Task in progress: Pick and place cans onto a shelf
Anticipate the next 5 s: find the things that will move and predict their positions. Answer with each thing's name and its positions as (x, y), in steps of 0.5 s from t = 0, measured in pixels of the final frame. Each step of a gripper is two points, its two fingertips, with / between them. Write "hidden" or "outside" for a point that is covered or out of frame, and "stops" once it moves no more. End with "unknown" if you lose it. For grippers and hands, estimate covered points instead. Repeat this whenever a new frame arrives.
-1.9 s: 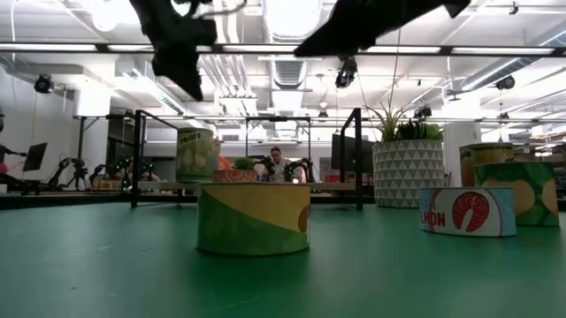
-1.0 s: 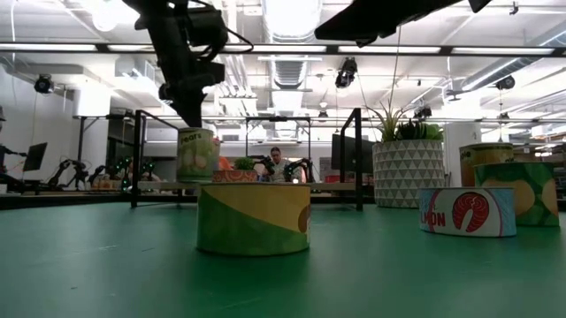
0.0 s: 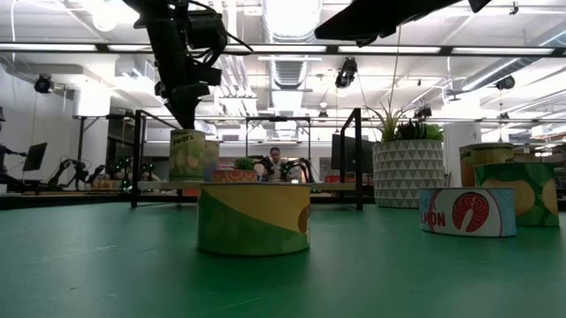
robot's left gripper: (190, 136)/(190, 136) (195, 122)/(195, 122) (214, 90)/(214, 90) (183, 37)/(183, 37) outside outside outside outside outside outside outside
robot's right gripper: (315, 33)/(315, 33) (315, 33)/(315, 33) (315, 33)/(315, 33) (316, 34)/(316, 34) (315, 32)/(315, 32) (315, 32)/(315, 32) (311, 23)/(311, 23) (309, 17)/(309, 17) stops

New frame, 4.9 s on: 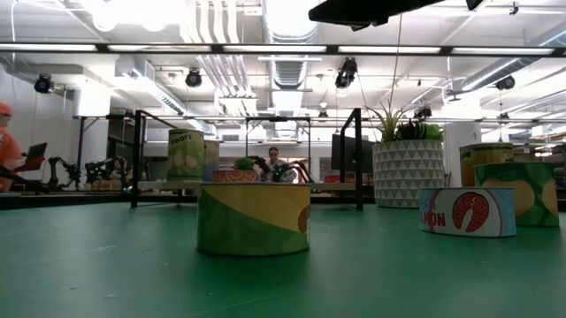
blue and yellow cherries can: hidden hidden hidden hidden hidden hidden hidden (3, 126) (119, 68) (207, 58) (259, 75)
robot's left gripper: outside outside outside outside outside outside outside outside (100, 34)/(134, 6) (205, 33)/(227, 23) (248, 55)/(268, 51)
robot's right gripper: (309, 15)/(308, 15) (309, 15)/(308, 15) (309, 15)/(308, 15) (309, 15)/(309, 15) (309, 15)/(309, 15) (309, 15)/(309, 15) (309, 15)/(309, 15) (309, 15)/(309, 15) (309, 15)/(309, 15) outside outside

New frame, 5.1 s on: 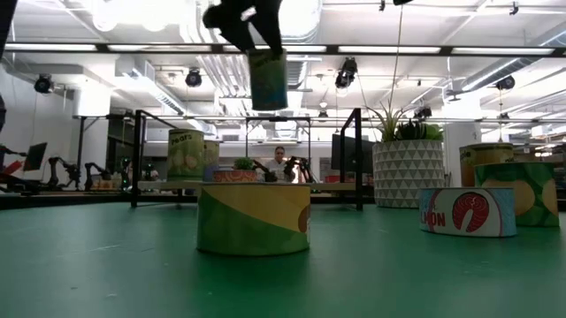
blue and yellow cherries can: (268, 79) (265, 124) (263, 149) (264, 151) (265, 153) (268, 156) (268, 156) (268, 156) (257, 156) (267, 166) (268, 166)
robot's left gripper: (257, 60)/(277, 54) (254, 119)/(273, 114) (258, 130)/(275, 127) (257, 136)/(276, 134) (259, 136)/(278, 133) (258, 135)/(279, 133) (271, 111)/(289, 105) (264, 130)/(268, 130) (249, 138)/(249, 138) (246, 135)/(246, 135) (269, 93)/(269, 93)
robot's right gripper: outside outside outside outside outside outside outside outside outside outside (362, 13)/(362, 13)

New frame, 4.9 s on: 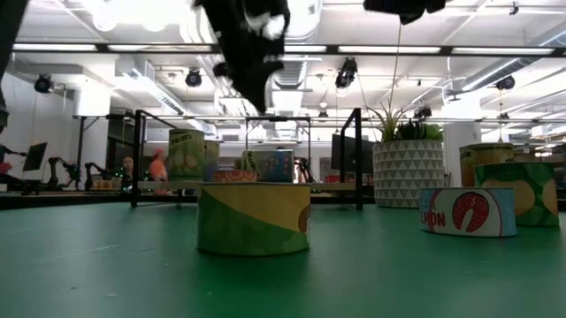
blue and yellow cherries can: (268, 166) (268, 166) (268, 166) (268, 166) (268, 166) (269, 166) (268, 140) (274, 61) (272, 30) (267, 16) (256, 9)
robot's left gripper: (263, 110)/(263, 110) (247, 1)/(247, 1) outside outside outside outside outside (197, 0)/(197, 0) (205, 18)/(205, 18) (224, 23)/(222, 3) (239, 27)/outside
robot's right gripper: (363, 5)/(363, 5) (341, 47)/(341, 47) (287, 93)/(287, 93) (255, 121)/(259, 121) (256, 152)/(261, 147) (259, 168)/(267, 164) (262, 152)/(267, 150) (269, 62)/(270, 76) (264, 5)/(274, 25) outside/(261, 10) outside

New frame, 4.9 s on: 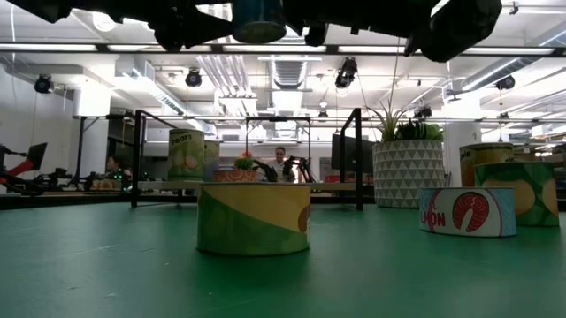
blue and yellow cherries can: (258, 9) (246, 11) (234, 13) (223, 17) (218, 20) (219, 20) (219, 19) (220, 18) (232, 23) (256, 49) (259, 114)
robot's left gripper: (237, 27)/outside (243, 26)/(246, 0) (242, 27)/(245, 6) (223, 52)/(221, 40) (221, 53)/(218, 42) (221, 53)/(218, 42) (222, 52)/(220, 40) (223, 50)/(221, 38) (222, 49)/(219, 35) (194, 17)/outside (181, 14)/outside
robot's right gripper: outside outside outside outside outside outside outside outside/(225, 7) outside/(234, 10) (246, 31)/(264, 46) (249, 123)/(271, 125)

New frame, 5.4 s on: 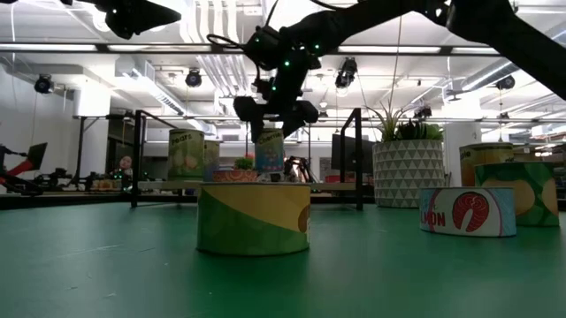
blue and yellow cherries can: (269, 150) (267, 155) (266, 160) (265, 161) (257, 161) (253, 161) stops
robot's left gripper: (181, 15)/outside (182, 15)/outside (182, 15)/outside (181, 16)/outside (182, 17)/outside (182, 17)/outside (181, 22)/outside (180, 26)/outside stops
robot's right gripper: (255, 141)/(278, 140) (251, 142)/(277, 142) (257, 119)/(279, 120) (282, 143)/(286, 143) (275, 153)/(275, 153) (267, 149)/(267, 149) (261, 124)/(261, 124) (301, 104)/(301, 104) (409, 84)/(409, 84) (466, 107)/(473, 108) (475, 134)/(502, 131)

